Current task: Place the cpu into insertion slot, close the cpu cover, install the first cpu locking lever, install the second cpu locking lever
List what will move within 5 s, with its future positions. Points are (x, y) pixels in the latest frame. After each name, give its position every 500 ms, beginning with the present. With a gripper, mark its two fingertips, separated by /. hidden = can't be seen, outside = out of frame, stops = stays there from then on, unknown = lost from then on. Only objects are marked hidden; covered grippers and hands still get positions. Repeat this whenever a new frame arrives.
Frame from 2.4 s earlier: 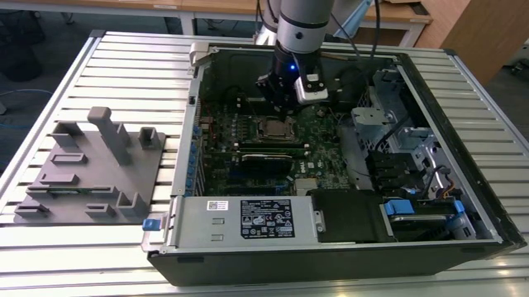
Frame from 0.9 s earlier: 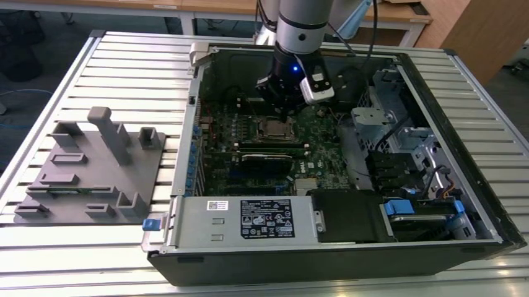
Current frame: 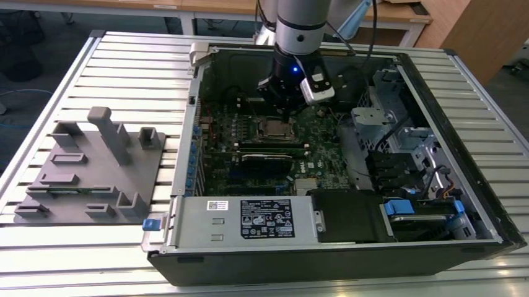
metal cpu locking lever: (289, 126) (288, 127) (286, 128) (284, 128) (283, 129) (281, 130) (279, 131) (278, 132) stops
gripper: (286, 121)/(286, 121) (284, 122)/(284, 122) (279, 122)/(279, 122) (274, 124)/(274, 124) (272, 124)/(272, 124) (272, 124)/(272, 124) (270, 125)/(269, 125) (267, 127)/(267, 127) (265, 127)/(265, 127) stops

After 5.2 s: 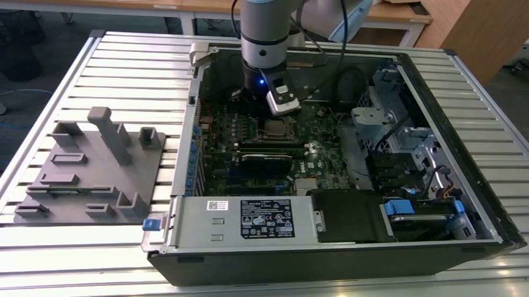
gripper: (263, 129)/(262, 129) (262, 130)/(262, 130) (262, 130)/(262, 130) (262, 130)/(262, 130) (263, 130)/(262, 130) (263, 128)/(262, 128) (263, 125)/(263, 125) (263, 125)/(263, 125) (267, 125)/(267, 125) (271, 125)/(271, 125) (275, 125)/(275, 125)

